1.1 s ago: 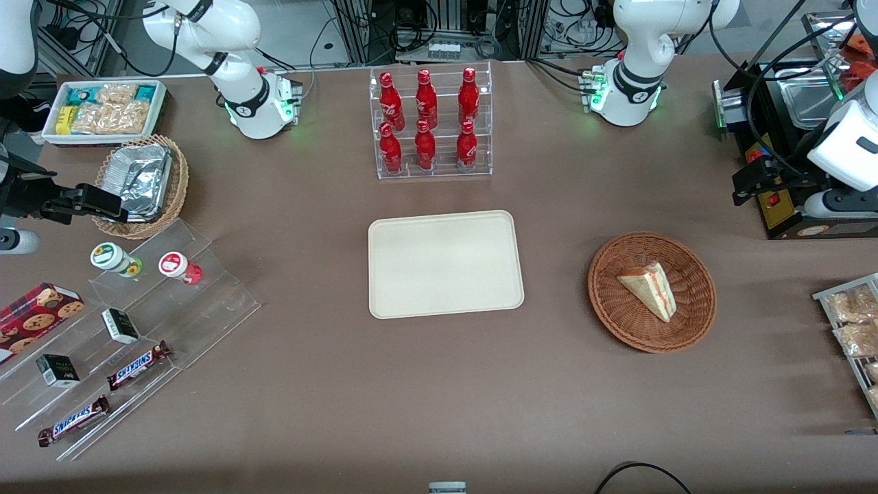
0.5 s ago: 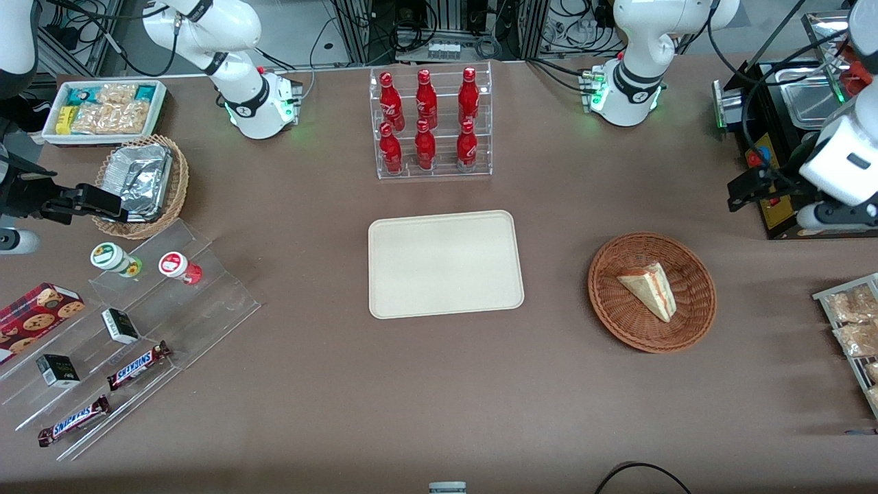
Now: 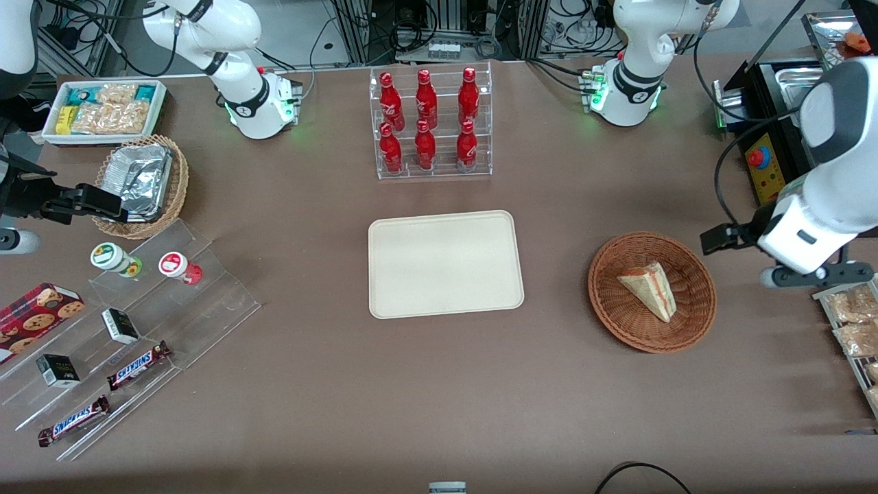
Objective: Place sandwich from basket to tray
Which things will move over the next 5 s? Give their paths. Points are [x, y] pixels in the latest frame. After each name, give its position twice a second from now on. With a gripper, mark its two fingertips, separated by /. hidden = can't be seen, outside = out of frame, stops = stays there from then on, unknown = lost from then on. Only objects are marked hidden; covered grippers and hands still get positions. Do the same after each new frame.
triangular sandwich: [650, 290] [650, 290] [650, 290] [650, 290] [650, 290] [650, 290] [651, 291] [647, 283] [591, 279] [533, 274] [475, 270]
gripper: [705, 250]/[757, 246] [678, 277]/[722, 267] [664, 290]/[696, 269] [650, 287]/[678, 266] [640, 290]/[668, 270] [636, 292]/[663, 271] [640, 287]/[654, 277] [650, 272]/[657, 267] [577, 257]/[585, 255] [479, 259]/[486, 258] [435, 252]/[441, 252]

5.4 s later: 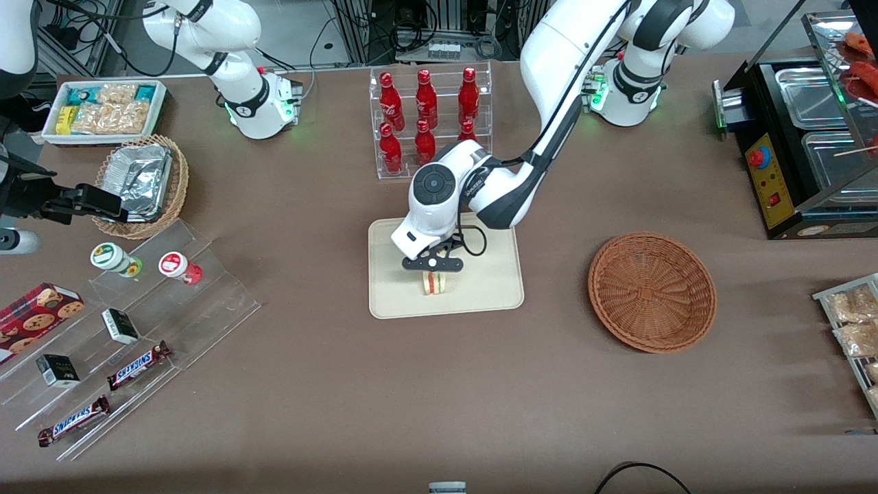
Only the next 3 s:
gripper: [430, 252]/[436, 252] [434, 250]/[439, 250] [430, 248]/[449, 248] [433, 251]/[473, 249] [515, 251]/[561, 239] [628, 225]/[680, 219] [721, 199]/[773, 198]

